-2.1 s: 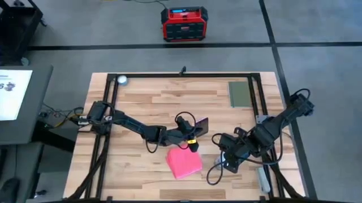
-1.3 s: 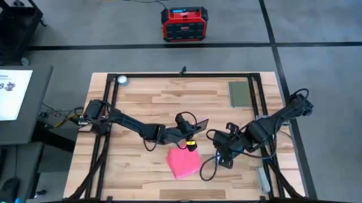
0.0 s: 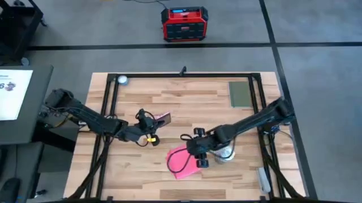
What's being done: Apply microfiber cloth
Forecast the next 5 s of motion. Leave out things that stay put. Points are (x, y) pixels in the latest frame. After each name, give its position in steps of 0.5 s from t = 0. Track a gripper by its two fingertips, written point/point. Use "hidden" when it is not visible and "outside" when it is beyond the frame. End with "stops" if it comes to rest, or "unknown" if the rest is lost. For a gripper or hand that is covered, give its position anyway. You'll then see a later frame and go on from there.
pink microfiber cloth: (184, 161) (184, 161) (184, 160) (181, 157) (170, 133) (164, 123) (164, 123) (162, 120) (161, 118) (161, 122) (163, 126)
right gripper: (195, 161)/(193, 148) (187, 163)/(186, 151) (186, 159)/(185, 156) (182, 155)/(182, 152) (174, 133)/(175, 131) (166, 123)/(167, 120) (165, 122)/(166, 119) (164, 118)/(164, 115) (165, 116)/(166, 114) (167, 121)/(167, 118) (167, 124)/(168, 122)

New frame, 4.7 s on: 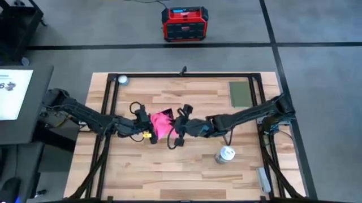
pink microfiber cloth: (162, 125) (164, 126) (165, 127) (163, 125) (160, 121) (160, 120) (162, 121) (162, 121) (161, 119) (177, 109) (199, 99)
right gripper: (167, 124)/(168, 122) (167, 124)/(168, 121) (167, 124)/(168, 122) (166, 121)/(167, 119) (166, 117)/(166, 115) (166, 116)/(166, 114) (166, 116)/(167, 114) (166, 116)/(167, 114) (167, 114)/(167, 112) (182, 108)/(183, 106) (203, 102)/(204, 100)

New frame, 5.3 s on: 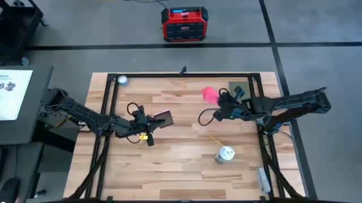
phone in pink case: (163, 120) (163, 120) (163, 120) (163, 120) (163, 119) (161, 119) (158, 111) (157, 109) (160, 113) (163, 111) (164, 117)
pink microfiber cloth: (212, 96) (209, 109) (188, 126) stops
left gripper: (164, 118)/(166, 121) (164, 118)/(166, 121) (164, 118)/(166, 121) (164, 118)/(166, 121) (164, 118)/(165, 120) (163, 116)/(162, 119) (158, 108)/(158, 111) (157, 106)/(157, 109) (161, 113)/(160, 115) (163, 110)/(163, 113) (165, 115)/(164, 118)
right gripper: (216, 99)/(217, 97) (210, 112)/(211, 110) (189, 130)/(190, 127) (188, 133)/(189, 126) (181, 130)/(185, 121) (183, 118)/(184, 114) (190, 119)/(191, 117) (191, 124)/(192, 122) (191, 133)/(192, 131) (183, 133)/(184, 130) (176, 123)/(176, 120)

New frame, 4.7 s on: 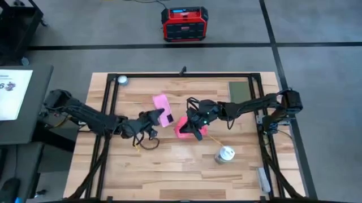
phone in pink case: (163, 111) (164, 121) (164, 120) (163, 122) stops
left gripper: (165, 109)/(164, 112) (165, 120)/(165, 122) (165, 118)/(164, 121) (164, 121)/(163, 123) stops
right gripper: (179, 133)/(180, 130) (174, 117)/(174, 113) (171, 124)/(169, 120) (172, 115)/(170, 111) (171, 114)/(169, 110) (170, 114)/(169, 109) (168, 113)/(169, 108) (168, 114)/(170, 108) (167, 114)/(170, 108) (160, 119)/(164, 115) (159, 117)/(164, 117)

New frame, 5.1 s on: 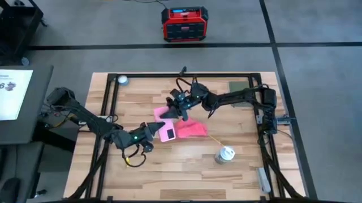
phone in pink case: (165, 124) (165, 124) (164, 124) (163, 124) (163, 122) (164, 120) (168, 118) (172, 118) (176, 124) (177, 131) (177, 131)
left gripper: (165, 123)/(165, 125) (165, 123)/(164, 125) (164, 123)/(164, 125) (164, 122)/(163, 125) (163, 121)/(163, 123) (163, 119)/(163, 121) (162, 116)/(163, 119) (162, 114)/(163, 118) (164, 118)/(166, 124) (169, 126)/(171, 131) (169, 127)/(171, 131)
right gripper: (159, 117)/(165, 117) (163, 117)/(167, 117) (165, 117)/(168, 117) (165, 116)/(167, 116) (164, 114)/(167, 116) (167, 114)/(169, 116) (173, 114)/(174, 116) (177, 116)/(179, 117) (180, 122)/(182, 121) (182, 130)/(185, 126) (182, 131)/(185, 126)

